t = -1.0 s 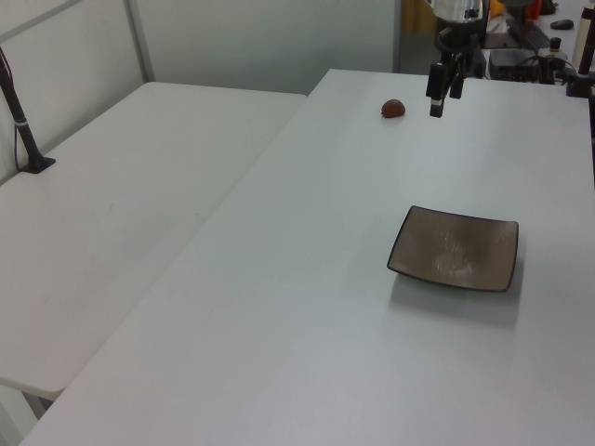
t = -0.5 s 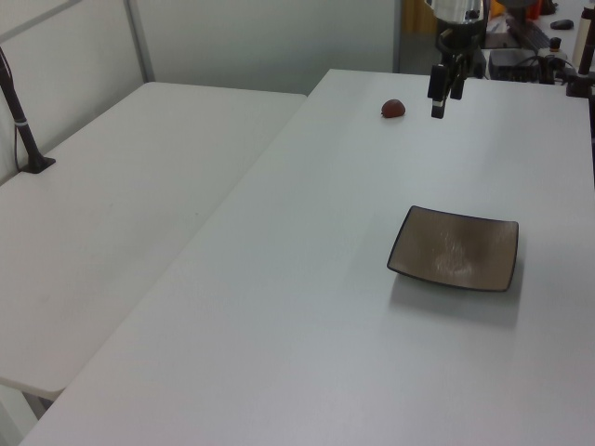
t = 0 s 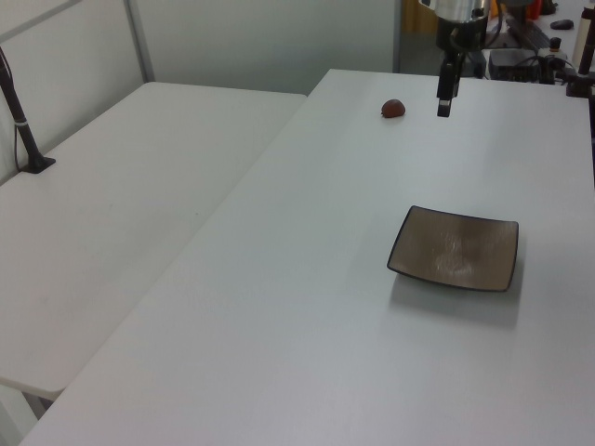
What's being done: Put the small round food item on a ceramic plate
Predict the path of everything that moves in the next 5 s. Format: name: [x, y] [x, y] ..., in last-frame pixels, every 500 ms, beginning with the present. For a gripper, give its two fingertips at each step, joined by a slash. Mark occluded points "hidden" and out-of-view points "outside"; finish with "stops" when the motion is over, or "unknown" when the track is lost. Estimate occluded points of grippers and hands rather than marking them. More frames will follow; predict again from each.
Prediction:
small reddish-brown round food item: [393, 109] [393, 109] [393, 109] [393, 109] [393, 109] [393, 109] [393, 109] [392, 103] [404, 100] [429, 125] [444, 175]
gripper: [451, 97]/[444, 116] [438, 82]/[442, 104] [419, 73]/[422, 98] [406, 72]/[405, 97] [404, 79]/[400, 103] [402, 94]/[399, 119] [392, 100]/[391, 119] [389, 106]/[389, 110] [400, 100]/[400, 105] [423, 128]/[423, 132] [449, 169]/[451, 172]

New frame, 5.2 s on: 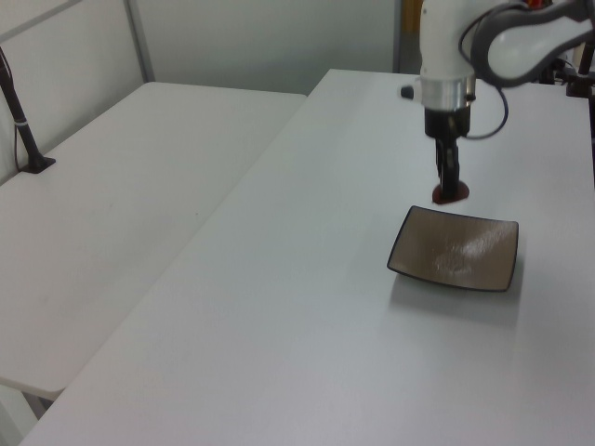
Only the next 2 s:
small reddish-brown round food item: [450, 192] [448, 254] stops
gripper: [446, 195]/[447, 198] [445, 241]/[444, 251] [440, 221]/[437, 244] [446, 147]/[441, 169] [458, 95]/[441, 115]

